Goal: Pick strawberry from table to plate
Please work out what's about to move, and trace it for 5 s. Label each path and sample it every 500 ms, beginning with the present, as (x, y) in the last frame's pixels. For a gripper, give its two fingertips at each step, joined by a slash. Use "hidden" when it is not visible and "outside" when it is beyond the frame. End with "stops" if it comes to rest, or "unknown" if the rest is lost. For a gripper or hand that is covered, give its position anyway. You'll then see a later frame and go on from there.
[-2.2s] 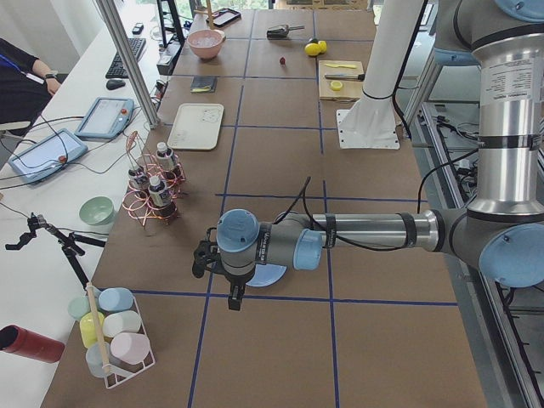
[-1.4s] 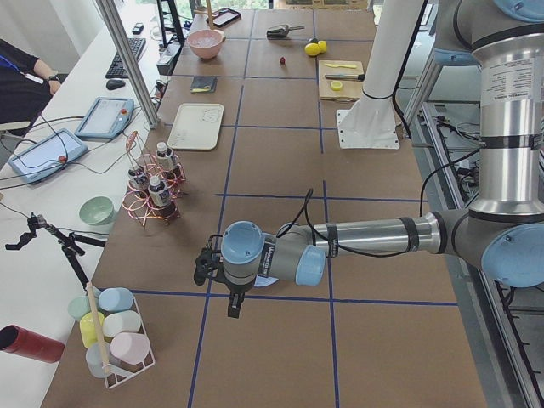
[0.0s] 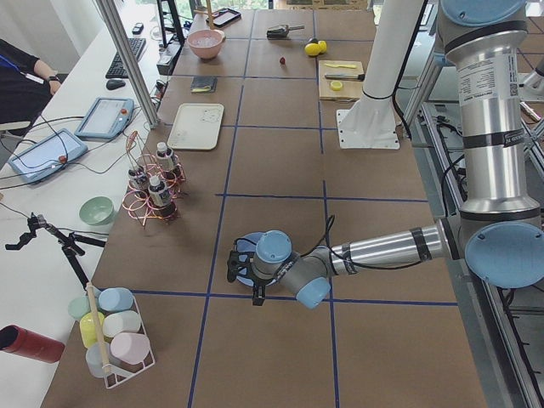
blue plate: (259, 260) (259, 260) (259, 260) (256, 250) (250, 230) (249, 199) (253, 157) (256, 116) (264, 119) (272, 123) (274, 124)
left gripper: (258, 304)/(258, 295) (259, 301)/(259, 294) (260, 297)/(260, 292) (257, 284)/(257, 280) (250, 261)/(251, 258) (252, 224)/(252, 221) (259, 175)/(260, 173) (267, 128)/(267, 126) (273, 132)/(273, 130) (278, 137)/(278, 134) (268, 136)/(269, 133)

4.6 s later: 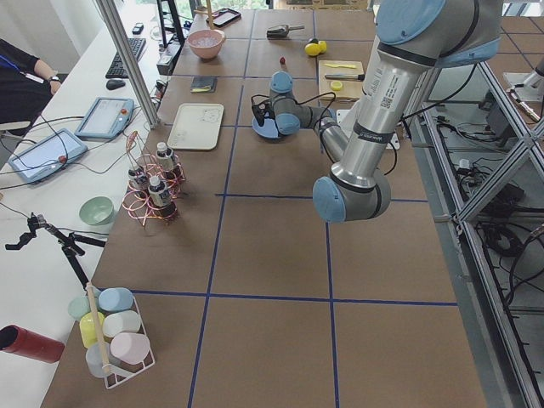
red strawberry: (282, 60) (282, 60) (282, 60) (282, 60) (282, 60) (282, 60) (282, 60) (282, 60) (282, 60) (280, 57) (269, 56)
left gripper: (280, 138)/(280, 135) (265, 136)/(266, 132) (258, 136)/(259, 132) (255, 138)/(256, 134) (253, 139)/(254, 135) stops
right gripper: outside (272, 33)/(272, 30) (274, 39)/(274, 36) (277, 49)/(277, 46) (281, 59)/(281, 55) (281, 60)/(281, 57) (282, 61)/(282, 58) (282, 62)/(282, 59) (282, 61)/(282, 59) (280, 58)/(280, 56) (269, 57)/(269, 55)

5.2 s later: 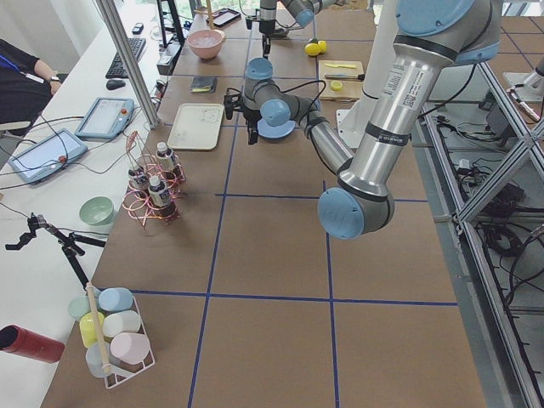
red strawberry: (265, 56) hidden hidden hidden hidden hidden hidden hidden hidden (265, 118) (265, 118)
left gripper: (252, 145)/(252, 140) (252, 151)/(252, 147) (252, 156)/(252, 151) (252, 156)/(252, 151) (248, 158)/(249, 154) (243, 162)/(244, 158) (239, 185)/(240, 179) (236, 232)/(238, 226) (233, 280)/(235, 272) (233, 311)/(235, 303) (237, 312)/(239, 303)
right gripper: (265, 57)/(265, 54) (265, 80)/(265, 78) (267, 100)/(267, 97) (274, 112)/(274, 110) (272, 105)/(272, 102) (264, 88)/(264, 84) (259, 77)/(259, 74) outside outside outside outside

